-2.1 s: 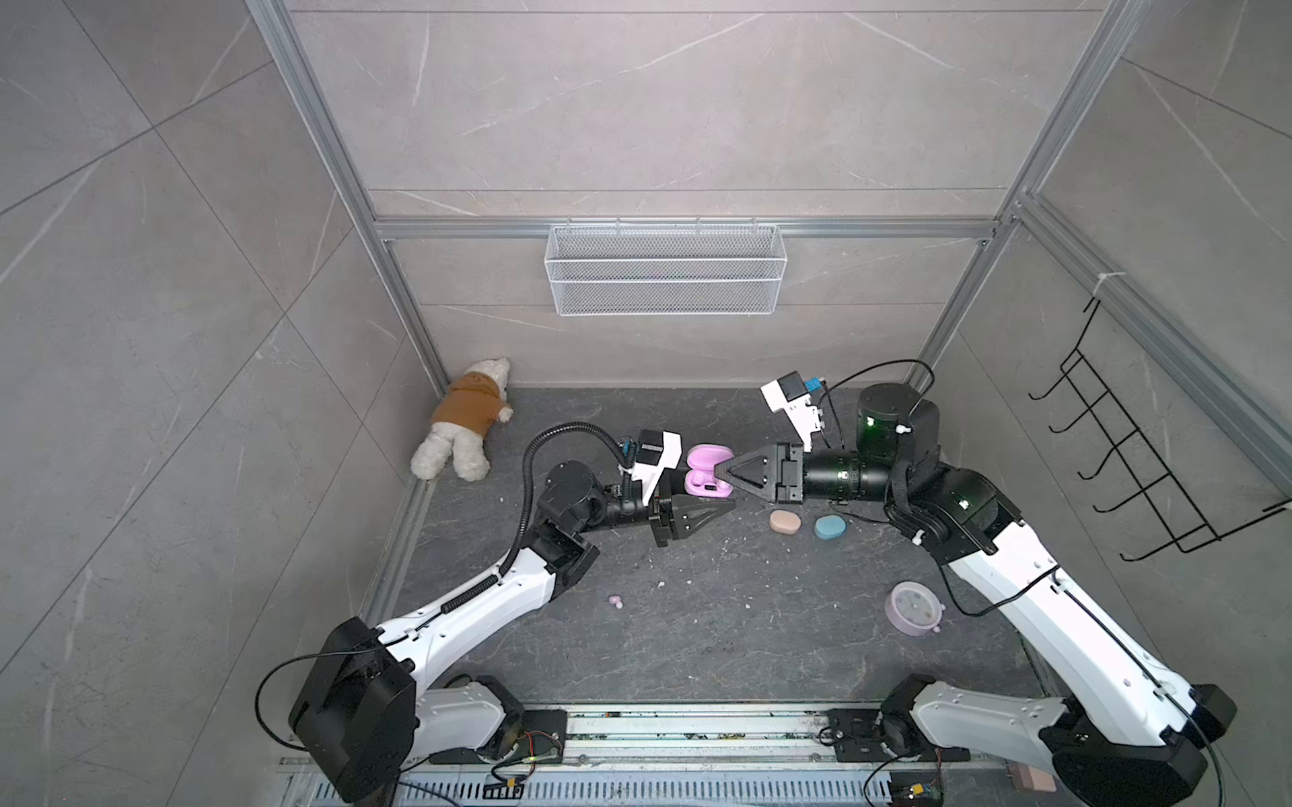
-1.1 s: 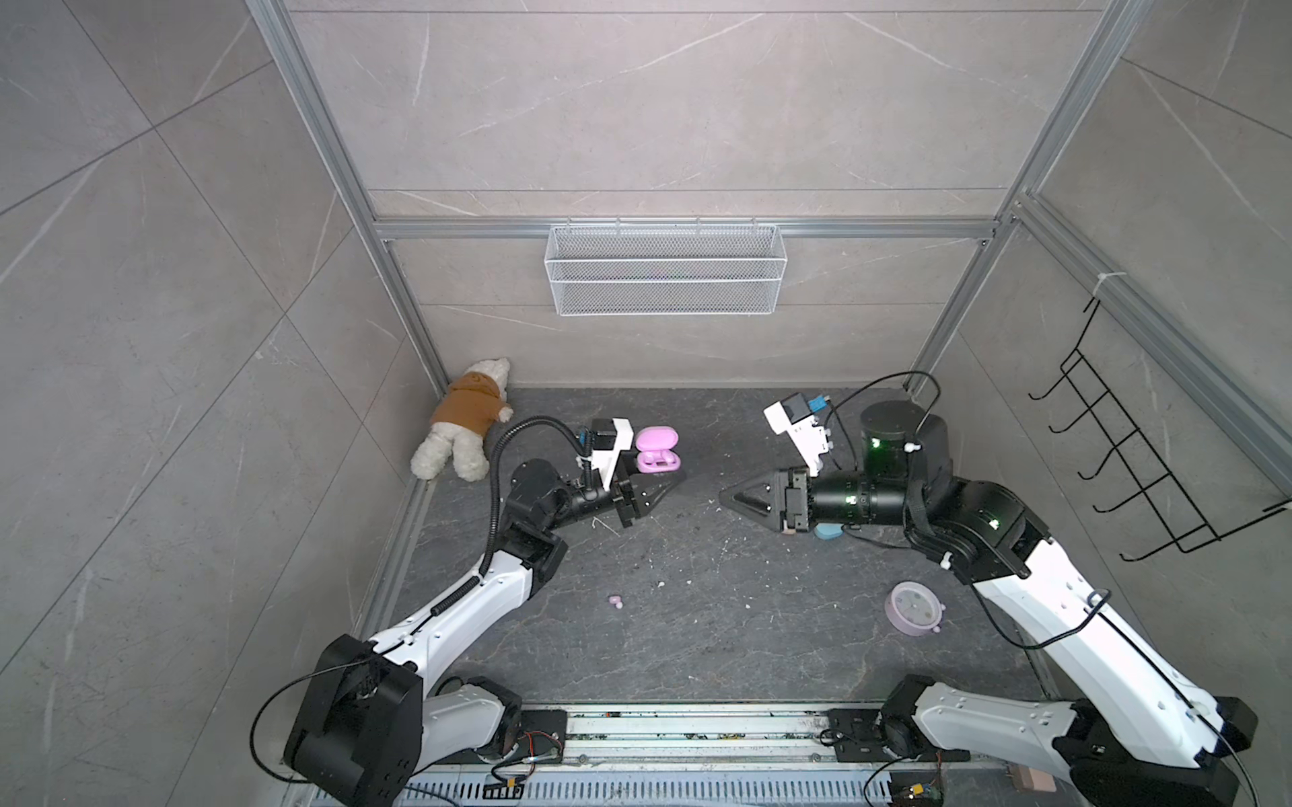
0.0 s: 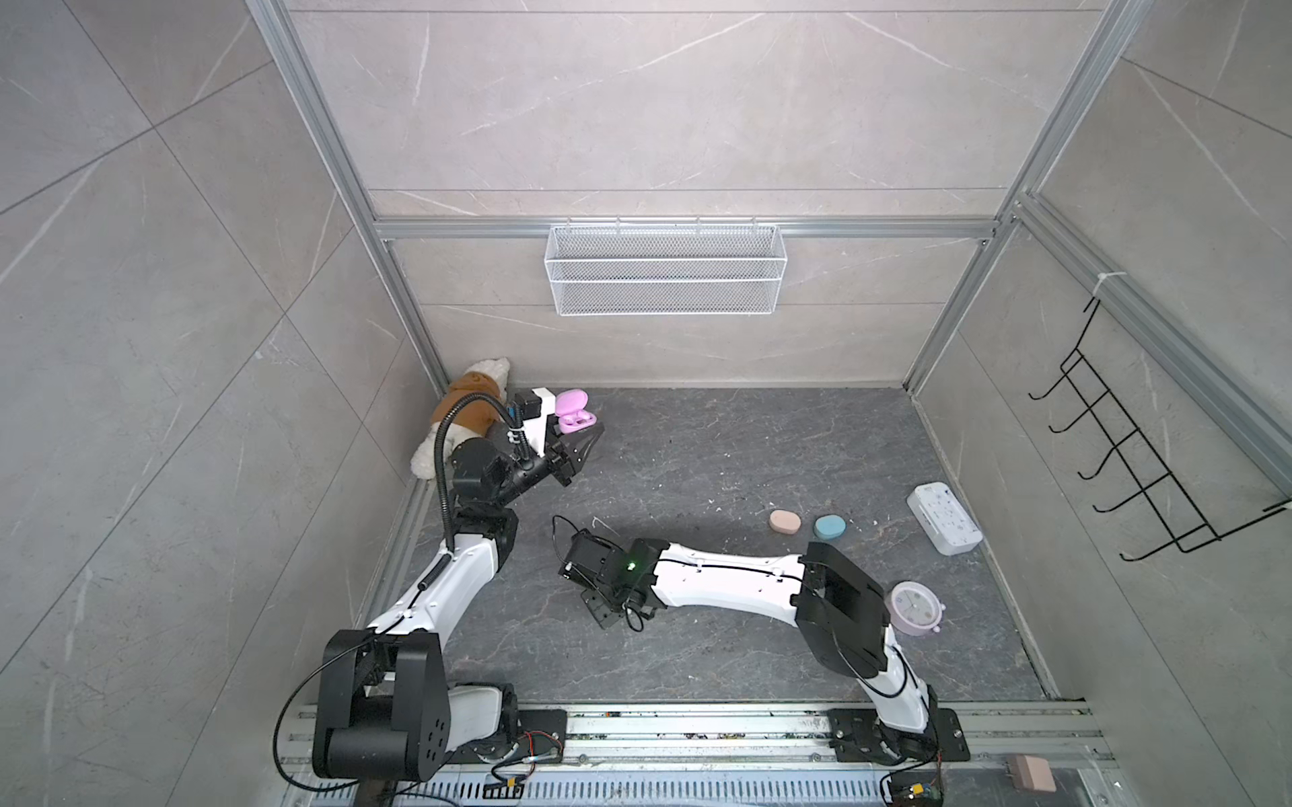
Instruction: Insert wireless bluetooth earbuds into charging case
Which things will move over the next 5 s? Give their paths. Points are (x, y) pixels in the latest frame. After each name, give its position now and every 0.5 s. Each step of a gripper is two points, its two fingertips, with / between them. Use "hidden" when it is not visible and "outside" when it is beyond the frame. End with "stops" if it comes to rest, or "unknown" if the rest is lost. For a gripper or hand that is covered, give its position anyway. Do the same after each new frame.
robot's right gripper: (597, 607)/(622, 589) (607, 607)/(630, 587) (667, 572)/(692, 557) (659, 582)/(685, 570) (641, 590)/(670, 584) (630, 588)/(658, 583) (629, 582)/(657, 578) (638, 577)/(654, 575) stops

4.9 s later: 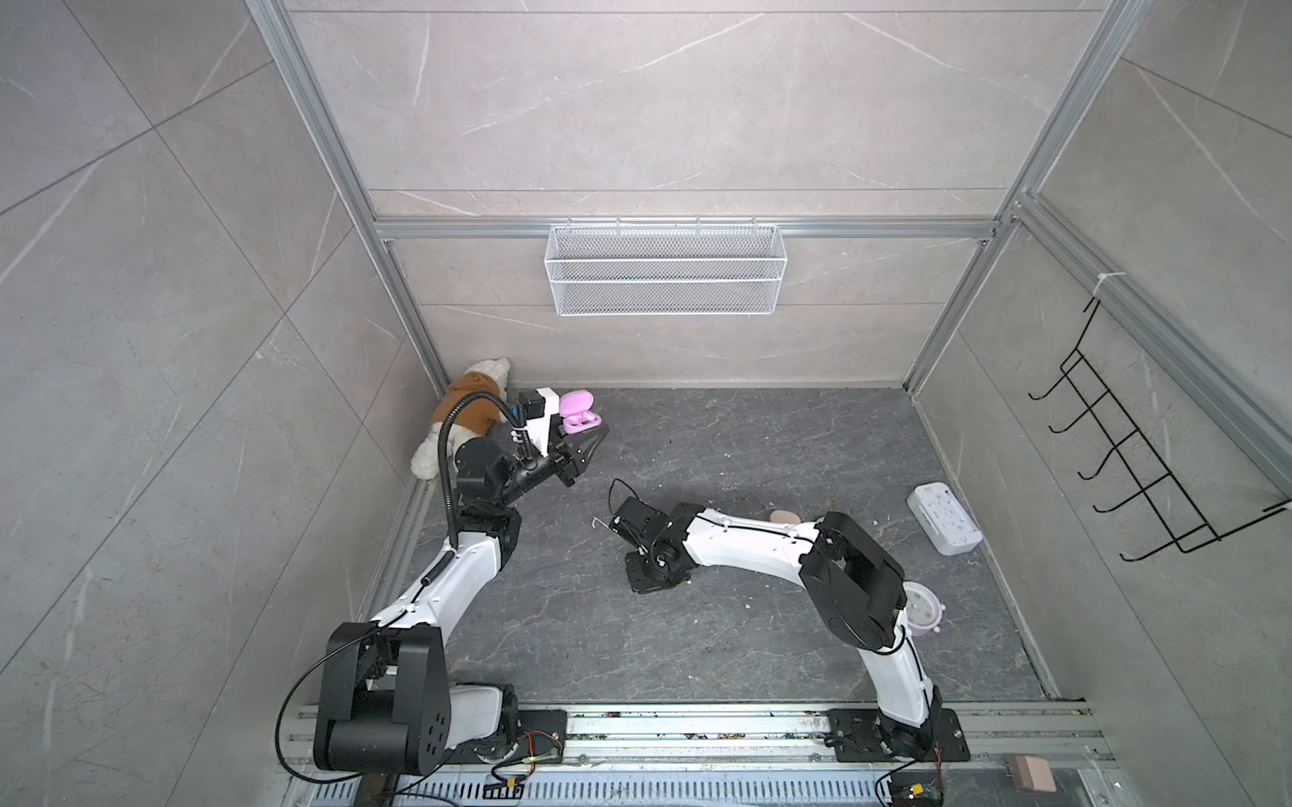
pink earbud charging case: (577, 412) (589, 414) (626, 422) (665, 435) (679, 449) (691, 460) stops
robot's left gripper: (593, 416)/(607, 428) (605, 419)/(618, 432) (640, 428)/(651, 443) (684, 443)/(694, 462) (704, 458)/(713, 481) stops
robot's right gripper: (642, 584)/(652, 582) (658, 577)/(667, 576) (686, 528)/(694, 528) (702, 482)/(709, 482) (685, 456)/(690, 456) (677, 458)/(683, 458) (678, 461)/(683, 462) (676, 462)/(681, 462) (674, 462)/(682, 463) (677, 461)/(688, 463) (691, 453)/(703, 454)

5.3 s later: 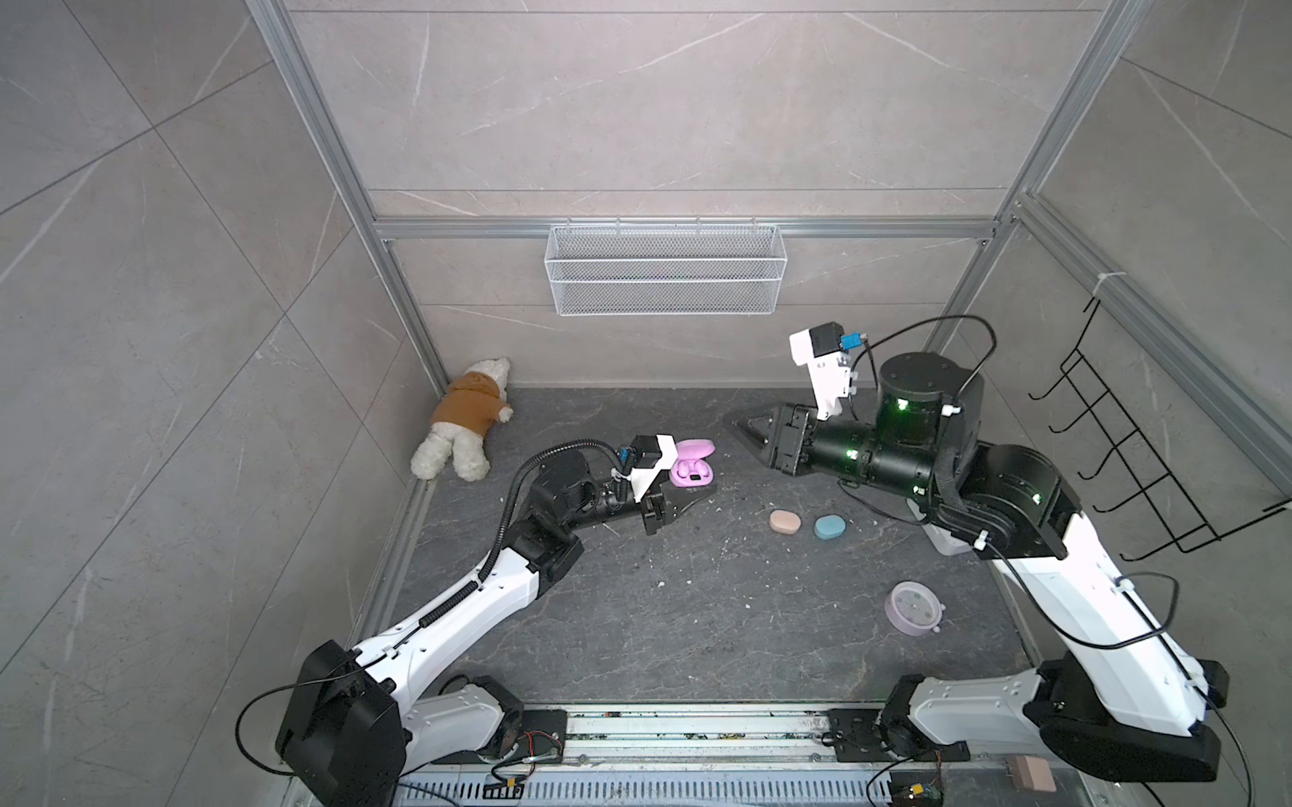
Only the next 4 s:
pink earbud charging case: (692, 462) (688, 466) (686, 474) (684, 478) (682, 478) hidden hidden hidden (741, 577)
robot's left gripper: (706, 463)/(714, 488) (703, 465)/(712, 490) (703, 466)/(712, 491) (703, 469)/(712, 494) (703, 469)/(712, 494) (696, 468)/(712, 510) (620, 512)/(662, 541) (572, 522)/(623, 535) (501, 509)/(555, 509)
robot's right gripper: (722, 421)/(736, 421) (679, 427)/(695, 426) (698, 464)/(713, 463) (682, 470)/(713, 466) (665, 476)/(703, 472) (676, 495)/(706, 491) (722, 565)/(751, 564) (720, 577)/(758, 576) (766, 509)/(817, 508)

